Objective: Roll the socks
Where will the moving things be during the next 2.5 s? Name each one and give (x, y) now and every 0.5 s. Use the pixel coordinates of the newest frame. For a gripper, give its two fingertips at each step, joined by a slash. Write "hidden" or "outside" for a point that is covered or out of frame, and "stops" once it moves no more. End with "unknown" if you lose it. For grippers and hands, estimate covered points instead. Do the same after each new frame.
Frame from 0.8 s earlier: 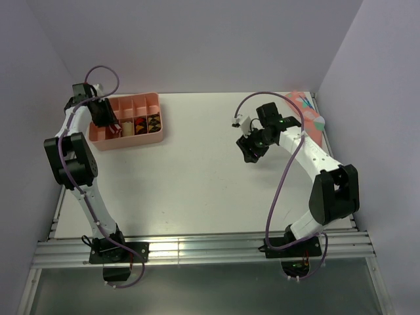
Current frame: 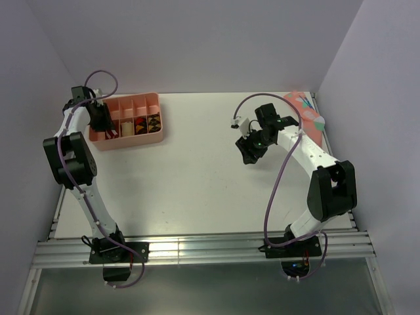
robot's left gripper: (109, 130)/(115, 128) (113, 134)/(118, 133) (112, 134)/(118, 133) (109, 130)/(121, 127) (103, 108)/(117, 104) (147, 98)/(161, 95)
robot's right gripper: (245, 163)/(251, 155) (245, 163)/(251, 156) (245, 164)/(250, 156) (245, 166)/(250, 158) (244, 164)/(250, 157) (242, 149)/(257, 137)

